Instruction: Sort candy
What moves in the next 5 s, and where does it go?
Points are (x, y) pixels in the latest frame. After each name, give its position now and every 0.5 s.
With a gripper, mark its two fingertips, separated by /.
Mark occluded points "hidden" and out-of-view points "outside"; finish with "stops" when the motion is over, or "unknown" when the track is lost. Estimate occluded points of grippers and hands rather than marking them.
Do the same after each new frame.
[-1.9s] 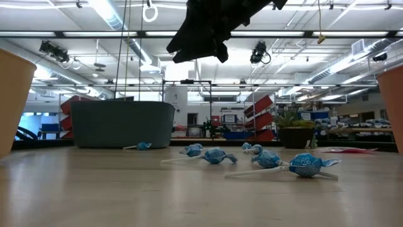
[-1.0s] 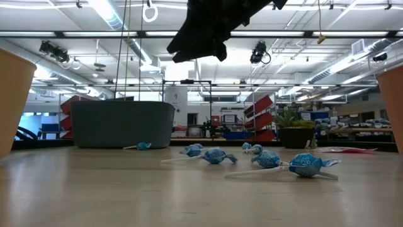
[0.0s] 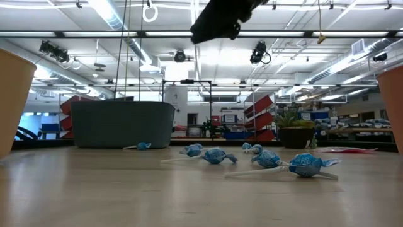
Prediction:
red candy packet: (345, 150) (345, 150) (345, 150) (345, 150) (345, 150) (345, 150) (344, 147) (337, 144) (310, 137) (255, 85) (225, 11)
robot's left gripper: outside outside (94, 16)/(89, 17) (109, 28)/(105, 29) (121, 30)/(118, 32) (127, 44)/(124, 46) (124, 54)/(121, 56) (125, 55)/(122, 57) (124, 56)/(121, 58) (131, 46)/(126, 46) (148, 13)/(141, 10)
robot's right gripper: (193, 33)/(194, 40) (236, 49)/(237, 52) (276, 80)/(280, 80) (299, 108)/(305, 105) (309, 135)/(316, 133) (306, 146)/(314, 144) (312, 151)/(319, 150) (312, 151)/(312, 151) (287, 140)/(287, 140) (234, 75)/(234, 75) outside

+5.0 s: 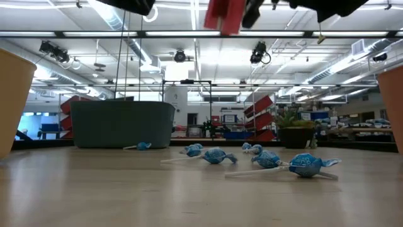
red candy packet: (225, 11) hidden hidden hidden hidden hidden hidden hidden hidden hidden (54, 2)
robot's left gripper: (148, 13)/(141, 10) outside outside outside outside outside outside outside outside outside outside
robot's right gripper: outside outside outside outside outside outside outside outside outside (177, 1)/(173, 18) (177, 12)/(174, 27)

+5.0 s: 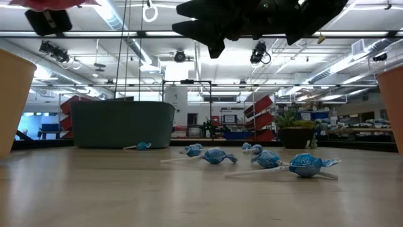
red candy packet: (54, 2) (18, 9) (10, 25) hidden hidden hidden hidden hidden hidden hidden hidden
robot's left gripper: outside outside outside outside outside (49, 23)/(45, 16) (80, 25)/(77, 21) (88, 25)/(86, 21) (88, 27)/(85, 23) stops
robot's right gripper: (177, 12)/(174, 27) (177, 6)/(174, 22) (177, 7)/(174, 23) (177, 7)/(174, 23) (174, 15)/(174, 29) (173, 39)/(178, 47) (182, 64)/(190, 70) (173, 85)/(182, 89) (173, 116)/(183, 119) (183, 142)/(193, 143) (186, 151)/(194, 151)

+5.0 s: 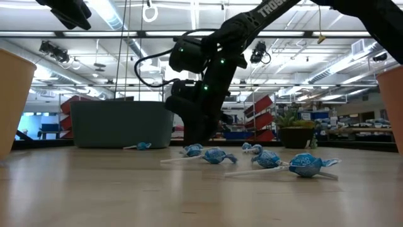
blue-wrapped lollipop: (195, 148) (205, 149) (199, 144) (151, 112) (132, 85) (130, 81) (129, 82) (128, 81) (136, 65) (125, 55) (109, 77)
robot's left gripper: (90, 29)/(87, 25) (93, 30)/(91, 27) (108, 23)/(106, 20) (109, 60)/(106, 57) (110, 79)/(105, 75) (115, 71)/(109, 65) (109, 69)/(108, 68) (107, 72)/(107, 72) (117, 54)/(117, 54) (111, 45)/(111, 45) (95, 68)/(95, 68)
robot's right gripper: (186, 151)/(194, 151) (192, 154)/(193, 153) (185, 147)/(185, 147) (133, 103)/(133, 103) (114, 72)/(114, 72) (111, 68)/(111, 68) (111, 68)/(111, 68) (115, 76)/(120, 81) (178, 106)/(184, 107) (185, 106)/(191, 106) (181, 103)/(187, 104)

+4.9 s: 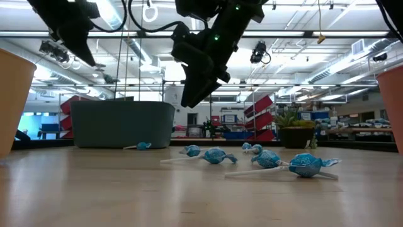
blue-wrapped lollipop: (106, 76) (118, 79) hidden hidden hidden hidden hidden hidden hidden hidden hidden
robot's left gripper: (94, 66)/(94, 66) (108, 69)/(108, 69) (110, 90)/(110, 90) (112, 104)/(112, 104) (115, 103)/(116, 103) (127, 78)/(128, 77) (133, 33)/(133, 30) (129, 28)/(129, 26) (129, 29)/(129, 27) (129, 42)/(129, 40) (129, 42)/(129, 40)
robot's right gripper: (184, 105)/(190, 105) (180, 103)/(186, 104) (179, 102)/(186, 103) (179, 102)/(185, 103) (164, 97)/(171, 99) (151, 95)/(157, 96) (140, 99)/(148, 100) (139, 103)/(145, 103) (135, 136)/(143, 135) (139, 147)/(147, 146) (133, 142)/(141, 141)

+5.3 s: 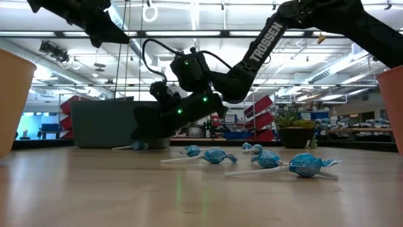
blue-wrapped lollipop: (133, 146) (133, 146) (132, 146) (128, 147) (130, 146) (130, 146) (131, 146) (131, 146) (129, 140) (128, 134) (133, 111)
robot's left gripper: (129, 42)/(129, 40) (129, 42)/(129, 40) (131, 39)/(131, 36) (130, 39)/(131, 37) (130, 39)/(131, 37) (131, 38)/(131, 35) (131, 38)/(130, 36) (130, 38)/(130, 36) (130, 38)/(130, 36) (130, 29)/(129, 26) (123, 33)/(120, 29)
robot's right gripper: (132, 135)/(140, 135) (130, 134)/(138, 134) (130, 140)/(138, 142) (128, 145)/(135, 146) (128, 124)/(136, 125) (119, 127)/(132, 128) (124, 146)/(137, 146) (128, 151)/(136, 151) (126, 151)/(131, 151) (123, 137)/(127, 137) (151, 86)/(154, 87)

